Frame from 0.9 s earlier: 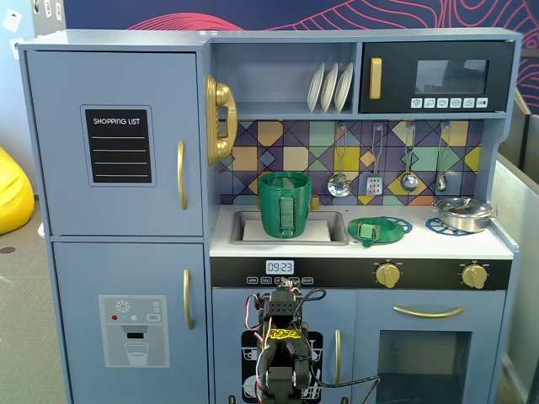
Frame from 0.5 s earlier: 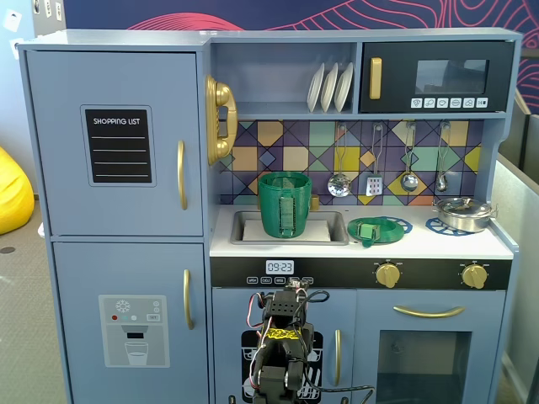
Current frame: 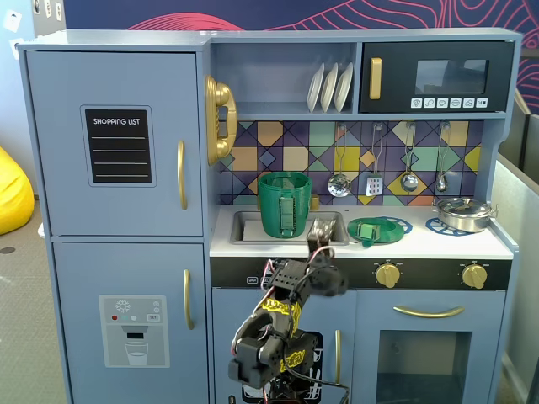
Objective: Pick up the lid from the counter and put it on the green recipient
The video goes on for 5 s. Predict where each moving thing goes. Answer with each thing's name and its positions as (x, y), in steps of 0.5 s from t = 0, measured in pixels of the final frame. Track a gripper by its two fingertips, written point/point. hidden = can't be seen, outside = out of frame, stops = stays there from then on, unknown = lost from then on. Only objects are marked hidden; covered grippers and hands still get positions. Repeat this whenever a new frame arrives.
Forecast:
green round lid: (376, 231) (376, 231) (376, 231) (375, 230) (367, 220) (330, 171) (292, 162) (283, 173) (284, 178) stops
black robot gripper: (323, 266)/(342, 274) (343, 242)/(370, 244) (355, 231)/(380, 234) (362, 230)/(383, 234) (353, 219)/(368, 222) (320, 171)/(335, 174) (286, 162)/(302, 163) (279, 173)/(295, 173) (279, 178)/(295, 178) (281, 178)/(303, 178) (283, 193)/(306, 196)

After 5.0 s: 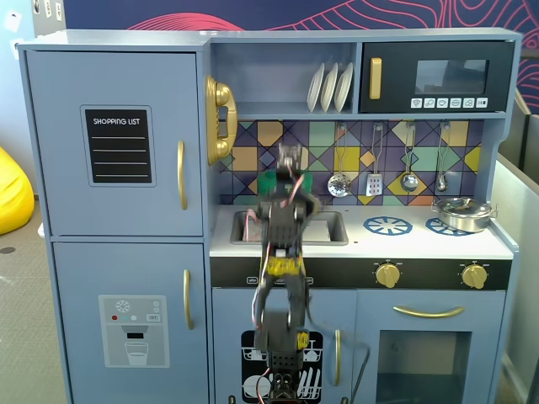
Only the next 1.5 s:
black robot gripper: (283, 193)/(306, 196) (286, 280)/(295, 281) (285, 303)/(289, 303) (285, 303)/(289, 303)

